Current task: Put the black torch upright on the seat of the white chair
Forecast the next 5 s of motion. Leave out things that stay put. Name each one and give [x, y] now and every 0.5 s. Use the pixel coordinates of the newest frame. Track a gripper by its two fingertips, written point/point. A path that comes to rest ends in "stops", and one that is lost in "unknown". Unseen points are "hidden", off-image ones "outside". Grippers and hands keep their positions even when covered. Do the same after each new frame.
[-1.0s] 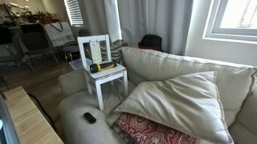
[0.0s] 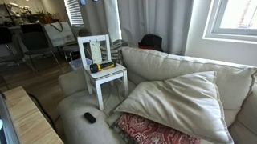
black and yellow torch: [103, 67] [103, 67] [103, 67] [103, 67] [103, 67] [103, 67] [103, 67] [103, 67] [103, 67] [103, 66] [101, 61]
gripper: [95, 1]/[83, 5] [99, 31]/[89, 31] [102, 32]/[91, 33] [110, 48]/[100, 45] [113, 58]/[105, 54] [111, 63]/[103, 59] [110, 66]/[104, 63] [111, 66]/[106, 64] [112, 67]/[105, 63] [110, 68]/[106, 66] [107, 61]/[103, 58]

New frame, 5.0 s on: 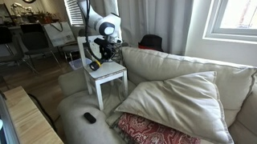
black and yellow torch: [101, 61] [103, 58] [103, 58] [104, 56] [105, 54] [105, 54] [104, 55] [104, 56] stops
gripper: [107, 61]/[103, 58] [107, 56]/[102, 54] [107, 55]/[102, 53] [109, 53]/[104, 51] [110, 50]/[105, 49] [109, 50]/[103, 49] [108, 50]/[102, 50] [107, 51]/[101, 51] [107, 55]/[96, 55] [110, 53]/[99, 52] [110, 42]/[98, 40]

